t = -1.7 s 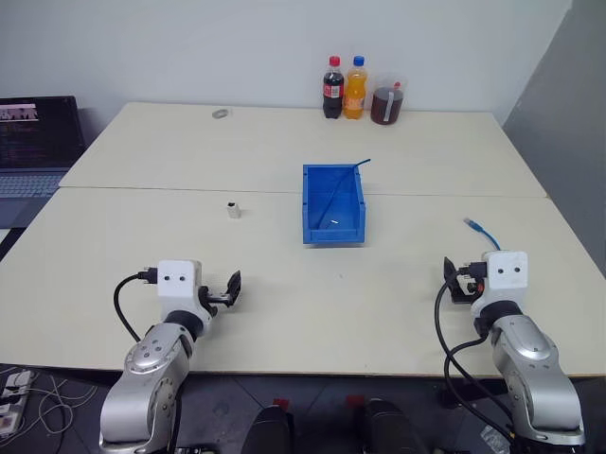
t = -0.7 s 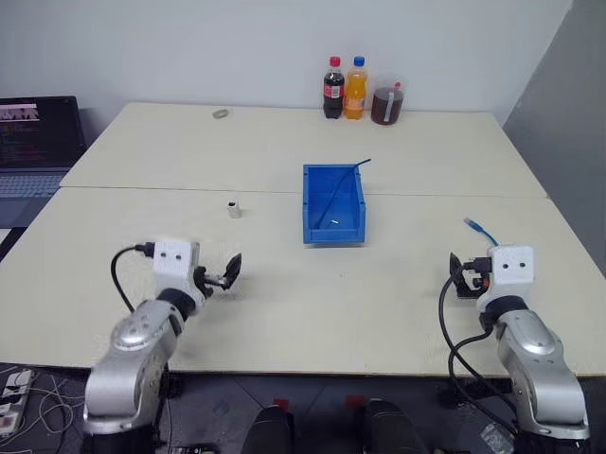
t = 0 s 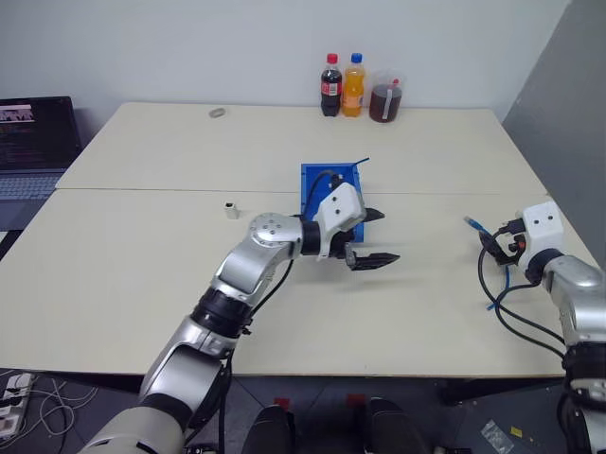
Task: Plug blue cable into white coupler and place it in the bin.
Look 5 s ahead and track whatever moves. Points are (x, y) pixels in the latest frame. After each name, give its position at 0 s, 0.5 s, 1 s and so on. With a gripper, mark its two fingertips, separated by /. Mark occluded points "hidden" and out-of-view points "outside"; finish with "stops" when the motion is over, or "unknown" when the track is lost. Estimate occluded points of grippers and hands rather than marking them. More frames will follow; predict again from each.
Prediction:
blue ethernet cable: (498, 261) (498, 261) (498, 263) (489, 266) (455, 268) (436, 278) (396, 300) (366, 312) (365, 315) (367, 307) (377, 266)
left gripper: (400, 256)/(384, 216) (402, 257)/(386, 219) (399, 255)/(382, 217) (385, 255)/(369, 215) (371, 276)/(361, 233) (360, 288)/(353, 245) (315, 309)/(309, 266) (284, 323)/(277, 279) (292, 316)/(286, 276) (301, 309)/(298, 282) (305, 281)/(303, 267)
right gripper: (479, 233)/(522, 221) (478, 239)/(500, 231) (474, 243)/(482, 237) (455, 245)/(458, 240) (410, 251)/(412, 245) (388, 261)/(390, 255) (352, 284)/(353, 278) (328, 303)/(329, 288) (341, 304)/(345, 275) (354, 290)/(360, 261) (350, 272)/(361, 244)

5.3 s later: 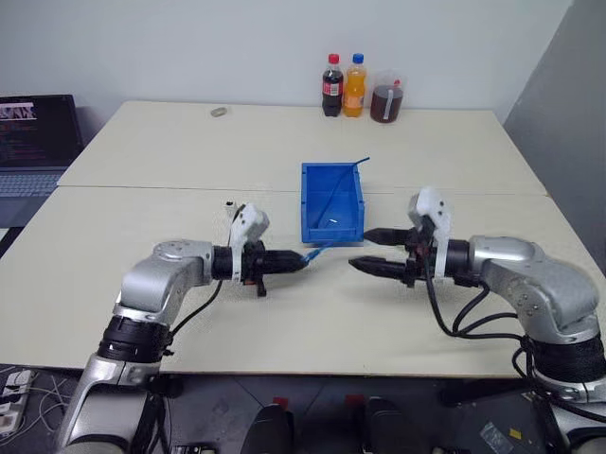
blue ethernet cable: (383, 241) (401, 220) (414, 208) (417, 209) (416, 208) (419, 207) (430, 209) (433, 207) (435, 205) (436, 204) (427, 206)
white coupler: (233, 210) (233, 210) (233, 210) (233, 210) (233, 210) (233, 210) (233, 210) (233, 210) (233, 210) hidden (246, 236)
left gripper: (308, 264)/(306, 258) (325, 253)/(323, 250) (336, 251)/(334, 247) (338, 253)/(336, 249) (335, 253)/(331, 248) (312, 246)/(301, 238) (259, 232)/(220, 216) (248, 219)/(200, 216) (252, 209)/(212, 207) (232, 212)/(211, 210) (258, 243)/(249, 232)
right gripper: (348, 261)/(362, 235) (337, 248)/(348, 233) (332, 247)/(342, 238) (334, 245)/(337, 241) (336, 243)/(338, 240) (340, 238)/(342, 234) (351, 236)/(353, 232) (353, 233)/(355, 229) (354, 229)/(356, 226) (357, 227)/(359, 223) (351, 235)/(353, 230)

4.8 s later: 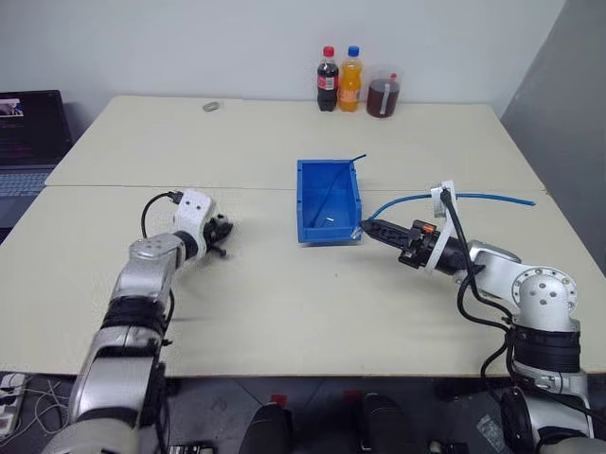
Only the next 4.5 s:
blue ethernet cable: (437, 201) (411, 212) (389, 227) (381, 239) (378, 241) (374, 239) (370, 237) (367, 236) (382, 140) (370, 168)
white coupler: (221, 220) (283, 261) (321, 285) (322, 285) (321, 285) (321, 286) (320, 287) (317, 288) (309, 200) (319, 214)
left gripper: (233, 225)/(223, 216) (294, 269)/(288, 256) (332, 296)/(328, 281) (332, 296)/(329, 281) (332, 296)/(328, 281) (331, 297)/(328, 281) (330, 297)/(326, 282) (328, 296)/(322, 278) (310, 262)/(291, 226) (312, 255)/(284, 227)
right gripper: (360, 225)/(362, 221) (338, 249)/(340, 243) (321, 269)/(323, 262) (319, 276)/(320, 268) (318, 277)/(320, 269) (317, 281)/(319, 272) (315, 283)/(316, 274) (312, 282)/(314, 273) (311, 183)/(312, 178) (319, 184)/(321, 179)

